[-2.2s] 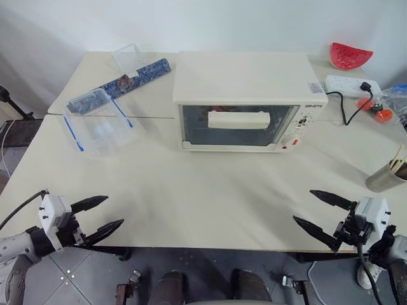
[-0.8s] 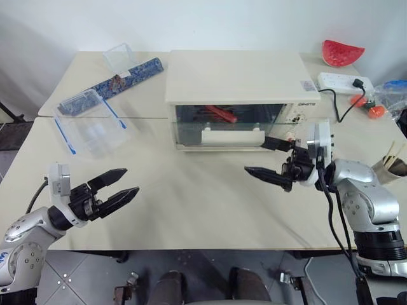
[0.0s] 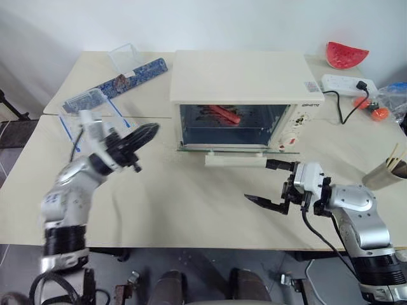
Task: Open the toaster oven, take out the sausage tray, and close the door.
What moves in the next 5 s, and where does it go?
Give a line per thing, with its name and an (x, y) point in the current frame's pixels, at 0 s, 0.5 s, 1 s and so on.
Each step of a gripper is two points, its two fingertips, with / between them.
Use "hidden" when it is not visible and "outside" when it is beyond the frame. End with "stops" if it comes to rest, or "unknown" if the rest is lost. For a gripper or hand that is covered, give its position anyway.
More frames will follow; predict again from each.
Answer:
glass toaster oven door with white handle: (236, 152) (236, 157) (230, 170) (227, 173) (225, 174) (224, 174) (222, 174) (221, 175) (220, 176) (221, 174) (225, 174)
ridged metal baking tray: (226, 114) (228, 114) (225, 114) (223, 114) (221, 114) (219, 114) (217, 114) (216, 116) (216, 122) (217, 128) (224, 141)
red sausage: (225, 114) (226, 114) (224, 113) (222, 113) (220, 113) (218, 113) (216, 112) (215, 114) (216, 120) (216, 129) (223, 142)
left gripper: (157, 124)/(160, 126) (192, 136)/(194, 139) (197, 166)/(199, 168) (166, 159)/(171, 166) (139, 158)/(156, 174) (136, 156)/(156, 174) (140, 154)/(159, 172) (144, 153)/(163, 170) (149, 146)/(167, 164) (151, 137)/(169, 156) (152, 141)/(167, 156)
right gripper: (258, 163)/(244, 195) (264, 169)/(251, 199) (319, 183)/(298, 209) (260, 141)/(242, 170) (231, 113)/(222, 138) (226, 116)/(221, 132) (223, 121)/(221, 130) (222, 123)/(221, 127) (222, 131)/(222, 134) (224, 142)/(225, 146) (231, 156)/(232, 159)

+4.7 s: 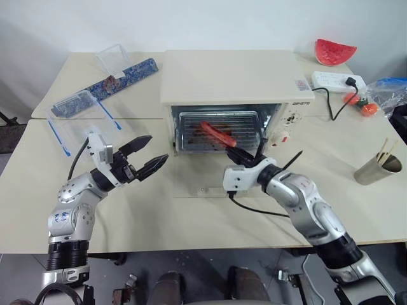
glass toaster oven door with white handle: (223, 174) (226, 174) (226, 174) (226, 173) (226, 173) (225, 173) (224, 173) (223, 173) (226, 150) (227, 126) (231, 127)
ridged metal baking tray: (219, 132) (227, 146) (232, 152) (228, 161) (224, 160) (190, 167) (148, 177) (107, 187) (99, 173) (102, 165) (156, 174)
red sausage: (218, 134) (226, 148) (229, 154) (224, 162) (222, 162) (189, 172) (149, 185) (108, 198) (101, 182) (105, 173) (158, 177)
left gripper: (152, 136)/(169, 154) (153, 145)/(166, 158) (178, 155)/(182, 159) (191, 160)/(190, 163) (195, 167)/(193, 169) (166, 180)/(166, 183) (129, 195)/(130, 198) (93, 210)/(95, 213) (90, 194)/(92, 197) (92, 185)/(94, 188) (139, 186)/(139, 189)
right gripper: (226, 147)/(226, 151) (235, 162)/(236, 165) (241, 169)/(242, 173) (237, 177)/(239, 180) (235, 177)/(237, 182) (249, 179)/(251, 184) (267, 183)/(268, 186) (285, 187)/(286, 189) (281, 167)/(281, 169) (279, 139)/(278, 142) (298, 165)/(290, 182)

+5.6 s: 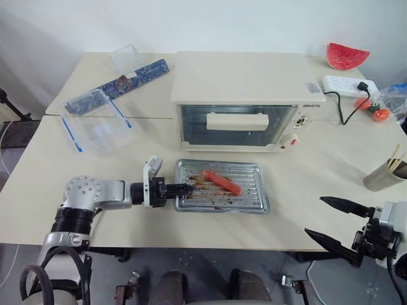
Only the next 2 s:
ridged metal baking tray: (221, 186) (230, 186) (232, 190) (234, 193) (233, 194)
red sausage: (222, 182) (232, 179) (234, 182) (237, 186) (236, 186)
left gripper: (195, 188)/(193, 190) (206, 186)/(204, 188) (209, 188)/(208, 190) (213, 189)/(211, 192) (135, 180)/(142, 201)
right gripper: (320, 198)/(305, 229) (322, 204)/(307, 234) (318, 205)/(303, 236) (314, 206)/(300, 238) (301, 192)/(292, 229)

